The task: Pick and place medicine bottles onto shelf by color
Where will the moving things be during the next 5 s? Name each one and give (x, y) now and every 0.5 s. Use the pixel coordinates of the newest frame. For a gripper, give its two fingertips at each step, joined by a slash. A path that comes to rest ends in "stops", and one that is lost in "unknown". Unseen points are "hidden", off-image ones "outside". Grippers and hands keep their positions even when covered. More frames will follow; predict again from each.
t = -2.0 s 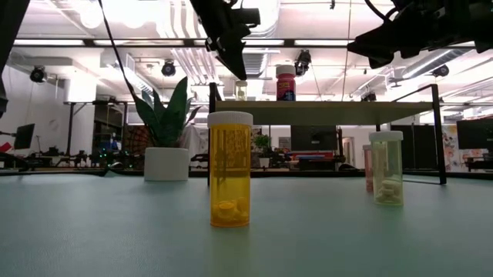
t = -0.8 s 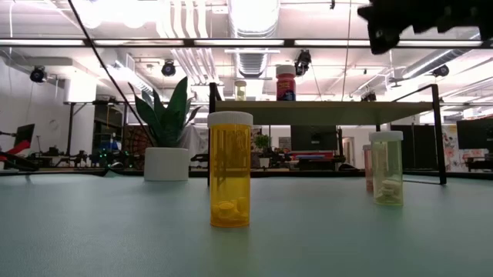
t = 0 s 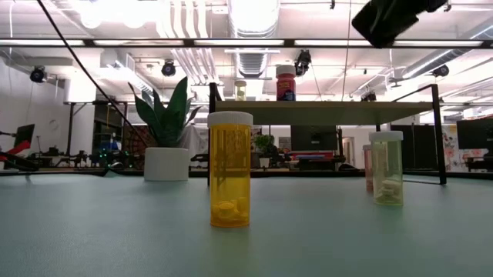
pale green pill bottle: (387, 168) (387, 168) (387, 168) (387, 168) (377, 143) (342, 82) (271, 14) (259, 40) (247, 66) (241, 79) (242, 84)
robot's right gripper: (385, 30)/(376, 38) (414, 82)/(383, 99) (407, 157)/(379, 159) (392, 154)/(368, 156) (389, 154)/(377, 155) (341, 41)/(333, 56) outside (231, 5)/(235, 14) (238, 58)/(240, 63) (239, 69)/(242, 74) (239, 74)/(242, 78)

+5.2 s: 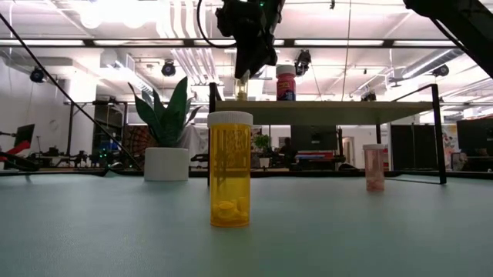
robot's right gripper: (238, 78)/(242, 82) (236, 72)/(241, 77) (239, 60)/(242, 64) (239, 68)/(239, 68) (238, 63)/(238, 63) outside outside (378, 76)/(381, 81) (380, 124)/(397, 130) (361, 139)/(379, 147) (362, 151)/(378, 157)

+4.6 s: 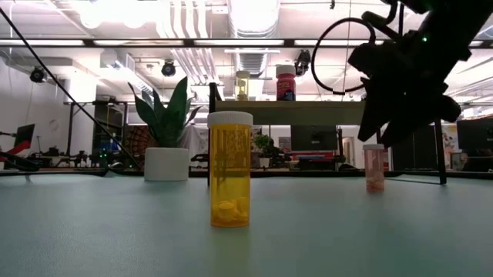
translucent pink pill bottle: (374, 168) (374, 168) (375, 142) (366, 78) (355, 52) (359, 73) (357, 86) stops
robot's right gripper: (361, 143)/(378, 151) (363, 152)/(377, 158) (362, 146)/(369, 149) (331, 20)/(333, 32) (349, 41)/(354, 44) (345, 68)/(350, 70) (346, 78)/(352, 81) (345, 79)/(351, 81) (343, 78)/(353, 82) (336, 66)/(349, 71) (327, 21)/(337, 35)

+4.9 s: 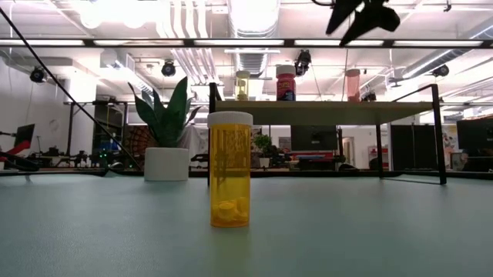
light blue pill bottle: hidden hidden hidden hidden hidden hidden hidden hidden hidden (294, 23) (318, 71)
robot's right gripper: (327, 33)/(338, 44) outside outside/(477, 23) outside outside outside outside outside outside (298, 25)/(302, 27) (315, 75)/(319, 76)

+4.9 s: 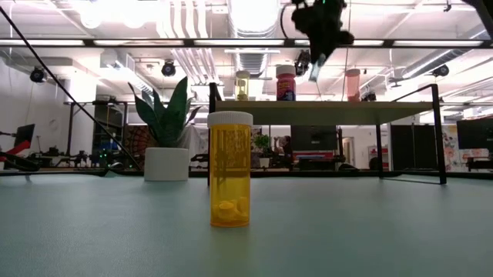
light blue pill bottle: (317, 68) (321, 82) (326, 96) (327, 102) (327, 103) (327, 103) (327, 103) (327, 103) (327, 103) (327, 103) hidden
robot's right gripper: (314, 66)/(318, 68) (314, 94)/(318, 95) (322, 99)/(326, 99) (325, 102)/(330, 103) (320, 96)/(326, 97) (308, 57)/(314, 61) outside outside/(310, 2) outside/(287, 20) (272, 61)/(253, 86) (232, 111)/(217, 134)

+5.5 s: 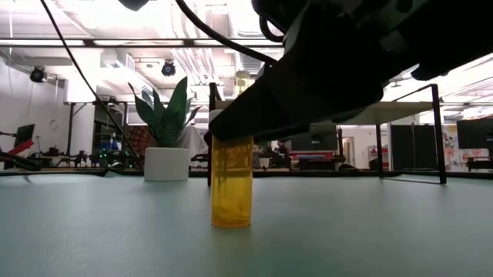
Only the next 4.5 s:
robot's left gripper: outside outside outside (222, 77)/(221, 76) (198, 219)/(198, 219) (176, 255)/(176, 255) (174, 217)/(174, 217) (208, 38)/(208, 38) (250, 123)/(250, 123) outside
robot's right gripper: (213, 128)/(208, 137) (232, 33)/(224, 49) outside outside outside outside outside outside outside outside

